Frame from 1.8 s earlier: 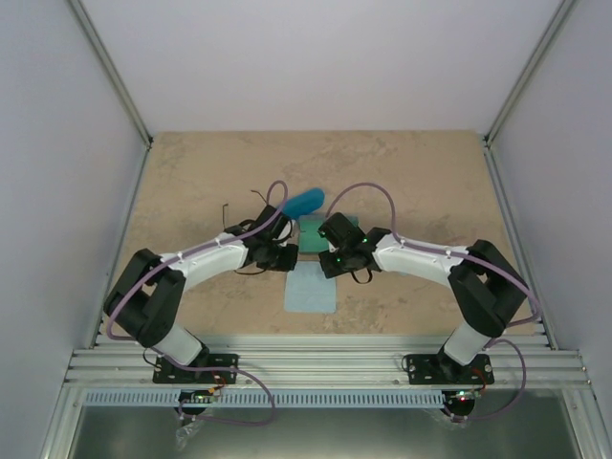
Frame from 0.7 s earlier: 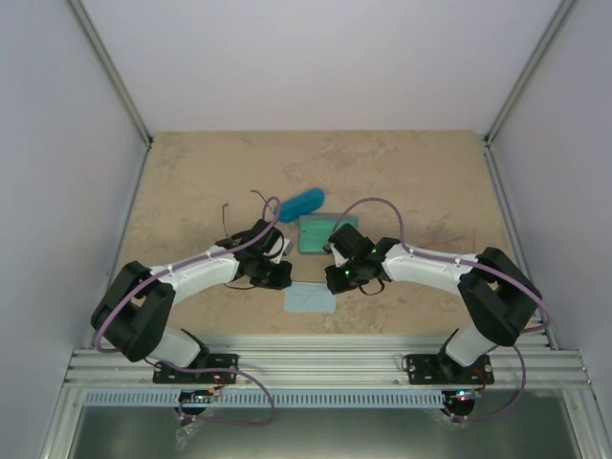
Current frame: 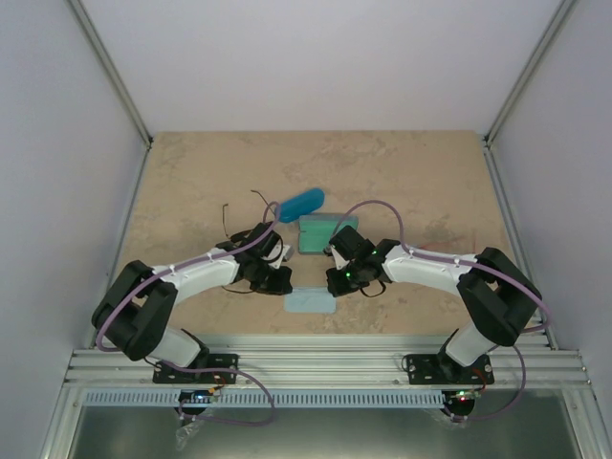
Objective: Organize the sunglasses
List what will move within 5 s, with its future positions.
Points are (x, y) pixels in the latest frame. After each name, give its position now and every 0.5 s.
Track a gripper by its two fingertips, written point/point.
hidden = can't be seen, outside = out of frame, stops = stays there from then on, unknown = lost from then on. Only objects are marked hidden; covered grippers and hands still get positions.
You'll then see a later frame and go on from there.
light blue cleaning cloth: (310, 299) (310, 299) (310, 299) (310, 300) (312, 301) (314, 301) (314, 301) (314, 301) (315, 294) (320, 274) (324, 253)
robot's left gripper: (291, 291)/(291, 291) (287, 298)/(296, 299) (286, 294)/(296, 294) (290, 301)/(298, 300) (280, 305)/(288, 305) (276, 289)/(290, 289) (280, 296)/(294, 294) (286, 299)/(293, 298) (292, 299)/(295, 298) (294, 295)/(294, 295) (307, 246)/(307, 246)
robot's right gripper: (330, 289)/(330, 289) (325, 303)/(333, 300) (322, 299)/(331, 296) (316, 302)/(324, 299) (334, 310)/(344, 307) (336, 293)/(349, 290) (331, 299)/(343, 298) (331, 302)/(341, 301) (330, 300)/(336, 300) (332, 300)/(333, 300) (334, 259)/(334, 259)

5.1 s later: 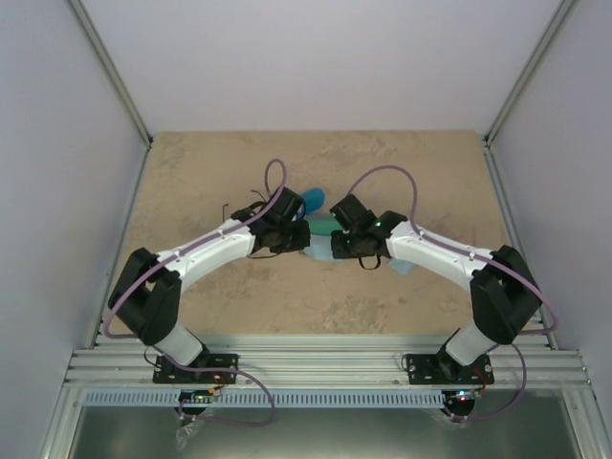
robot's left gripper: (306, 241)/(306, 241) (309, 232)/(309, 232) (309, 237)/(309, 237) (308, 239)/(308, 239) (301, 236)/(308, 235) (310, 235)/(315, 234) (304, 243)/(309, 242) (302, 241)/(308, 241) (294, 223)/(308, 222) (233, 208)/(254, 201) (215, 232)/(229, 225)
robot's right gripper: (340, 248)/(341, 248) (348, 235)/(348, 235) (347, 239)/(348, 239) (346, 241)/(348, 241) (344, 235)/(351, 234) (332, 234)/(338, 233) (332, 238)/(338, 237) (342, 239)/(349, 238) (342, 219)/(351, 219) (343, 215)/(352, 215) (340, 211)/(350, 211)

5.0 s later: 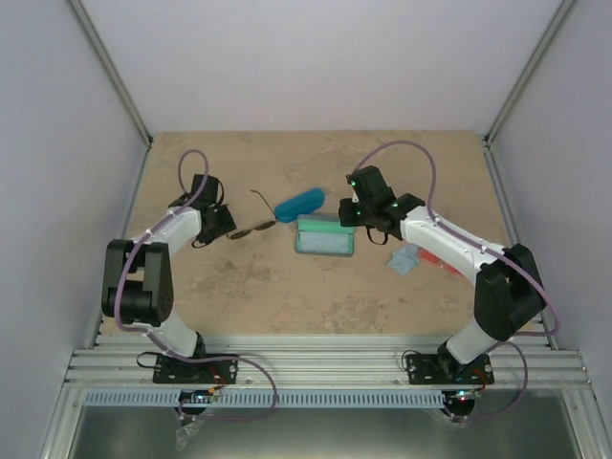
dark aviator sunglasses: (250, 222) (245, 214) (248, 178) (261, 188) (273, 219) (280, 247) (285, 254) (293, 241) (307, 219) stops
robot's left gripper: (216, 232)/(229, 225) (221, 223)/(221, 223) (220, 180)/(220, 180) (240, 151)/(240, 151) (258, 182)/(258, 182) (278, 211)/(278, 211) (281, 212)/(281, 212) (273, 190)/(283, 218) (260, 191)/(273, 210) (287, 214)/(289, 222) (297, 222)/(297, 224)
robot's right gripper: (340, 211)/(350, 211) (340, 209)/(350, 209) (316, 202)/(325, 201) (317, 183)/(330, 180) (303, 228)/(314, 219) (305, 228)/(313, 215) (292, 229)/(295, 225) (292, 225)/(292, 225) (322, 188)/(323, 188) (316, 195)/(316, 195) (314, 197)/(314, 197)

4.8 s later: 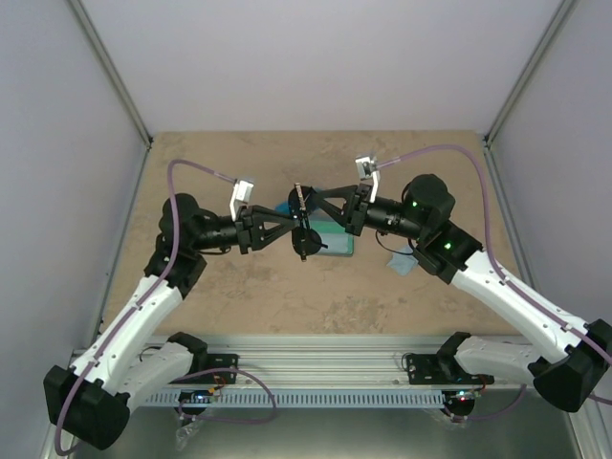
dark aviator sunglasses: (304, 222) (307, 222) (310, 222) (313, 223) (316, 226) (320, 230) (325, 233) (329, 234) (330, 237) (327, 241) (324, 242)
robot's left gripper: (294, 220)/(294, 224) (299, 223)/(300, 223) (299, 216)/(299, 216) (307, 223)/(307, 223) (313, 226)/(313, 226) (316, 229)/(316, 229) (318, 230)/(318, 230) (319, 227)/(319, 227) (316, 229)/(316, 229) (316, 227)/(320, 238) (315, 217)/(324, 236)
robot's right gripper: (314, 196)/(314, 196) (315, 198)/(315, 197) (339, 216)/(349, 209) (363, 234)/(378, 234) (353, 244)/(367, 246) (333, 235)/(345, 237) (327, 234)/(338, 236) (325, 229)/(334, 231) (323, 234)/(331, 235) (325, 240)/(332, 240) (330, 243)/(338, 243)

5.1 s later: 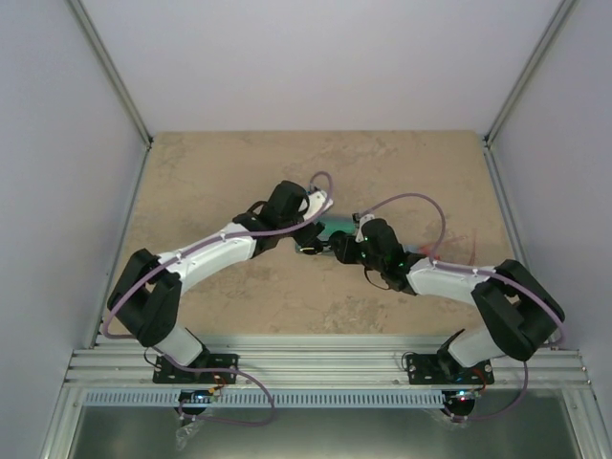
robot's left gripper: (308, 208)/(323, 226) (289, 241)/(307, 242) (296, 250)/(310, 249) (299, 251)/(307, 250) (301, 245)/(308, 244) (301, 242)/(309, 242) (302, 236)/(310, 235) (302, 235)/(310, 234) (285, 225)/(300, 224) (290, 244)/(301, 242) (300, 243)/(305, 242)
robot's right gripper: (331, 241)/(340, 241) (338, 247)/(349, 248) (338, 243)/(350, 245) (335, 241)/(347, 242) (334, 246)/(345, 247) (332, 245)/(343, 246) (329, 248)/(340, 248) (328, 247)/(337, 248) (330, 231)/(340, 232) (334, 218)/(348, 219) (336, 218)/(349, 219)

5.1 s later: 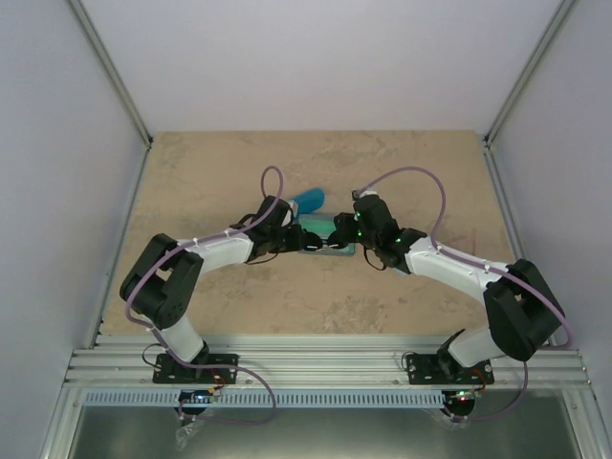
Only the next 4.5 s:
robot's left gripper: (302, 240)/(307, 239) (303, 241)/(307, 240) (296, 246)/(303, 245) (312, 263)/(316, 263) (311, 256)/(314, 256) (311, 254)/(314, 254) (311, 254)/(315, 253) (285, 242)/(297, 239) (259, 222)/(280, 216) (261, 209)/(283, 203)
robot's right gripper: (336, 219)/(350, 220) (336, 220)/(350, 221) (326, 211)/(339, 211) (323, 217)/(336, 216) (321, 213)/(334, 213) (320, 217)/(331, 216) (318, 245)/(328, 245) (317, 234)/(341, 227) (312, 253)/(336, 235) (311, 255)/(337, 236)

